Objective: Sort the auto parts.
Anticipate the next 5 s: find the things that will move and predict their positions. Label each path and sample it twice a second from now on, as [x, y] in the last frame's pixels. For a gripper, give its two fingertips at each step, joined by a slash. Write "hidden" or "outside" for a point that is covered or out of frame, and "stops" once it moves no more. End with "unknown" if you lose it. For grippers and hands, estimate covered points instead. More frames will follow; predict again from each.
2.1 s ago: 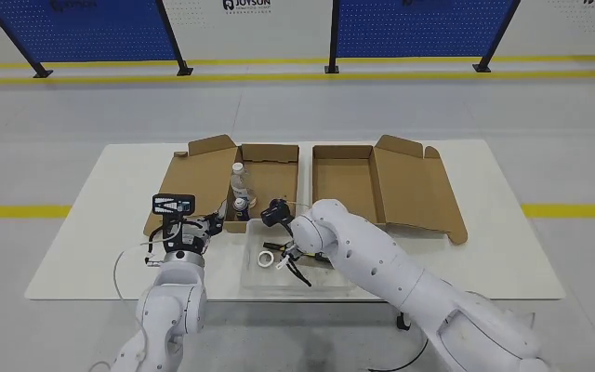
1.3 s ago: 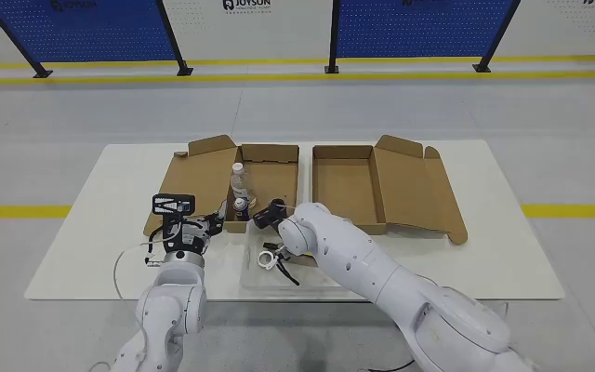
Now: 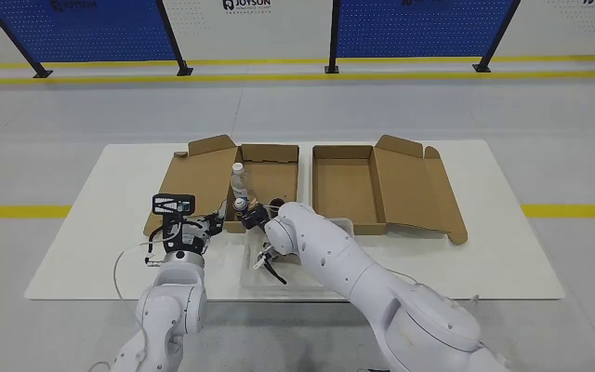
white tape roll: [266, 259] [266, 259] [267, 260] [272, 263] [274, 263] [274, 262] [275, 262] [275, 256] [274, 249] [278, 248] [282, 247]
robot's right gripper: [270, 254]/[285, 245] [271, 258]/[285, 249] [275, 260]/[293, 251] [279, 261]/[298, 252] [275, 259]/[295, 249] [279, 262]/[295, 252] [286, 262]/[293, 258] [286, 254]/[287, 253] [280, 246]/[281, 245] [299, 246]/[300, 246] [286, 246]/[287, 247]

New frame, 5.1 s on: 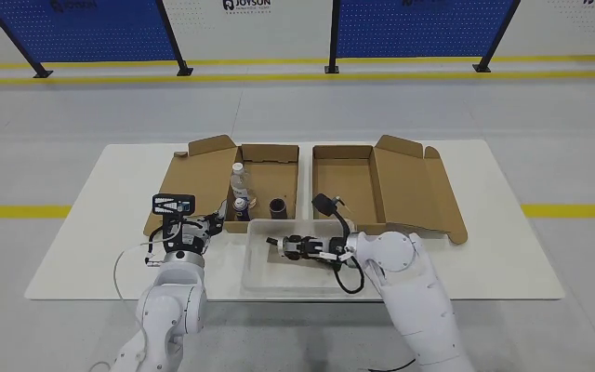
white tape roll: [283, 246] [303, 227] [357, 192] [373, 200] [368, 207] [367, 211] [365, 213] hidden hidden hidden [365, 213]
robot's right gripper: [286, 247]/[286, 247] [304, 226]/[305, 227] [367, 190]/[368, 190] [381, 200]/[382, 200] [373, 205]/[380, 205] [362, 192]/[378, 191] [332, 207]/[354, 196] [310, 258]/[339, 227] [317, 262]/[339, 233] [319, 263]/[333, 241] [320, 266]/[332, 245]

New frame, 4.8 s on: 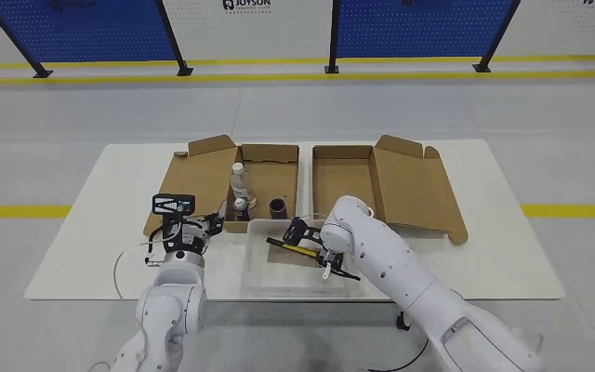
black and yellow caliper: [308, 252] [308, 252] [306, 254] [302, 257] [301, 257] [299, 253] [294, 245] [291, 232] [295, 226] [321, 184] [338, 174]
robot's right gripper: [321, 265]/[333, 244] [320, 263]/[332, 243] [316, 266]/[327, 248] [310, 267]/[321, 248] [313, 269]/[322, 252] [313, 263]/[319, 252] [307, 256]/[315, 245] [304, 246]/[313, 236] [303, 247]/[311, 238] [319, 203]/[331, 199] [341, 186]/[353, 188]

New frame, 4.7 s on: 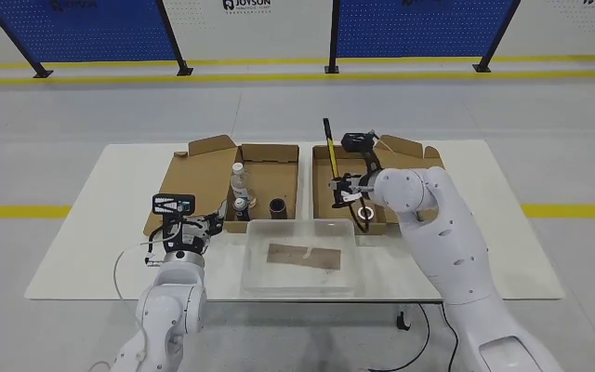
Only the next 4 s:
black and yellow caliper: [335, 167] [341, 181] [341, 189] [340, 196] stops
robot's right gripper: [334, 184]/[346, 184] [340, 192]/[351, 195] [339, 202]/[350, 205] [324, 189]/[363, 201] [332, 145]/[372, 157] [376, 172]/[407, 188] [385, 196]/[417, 211] stops

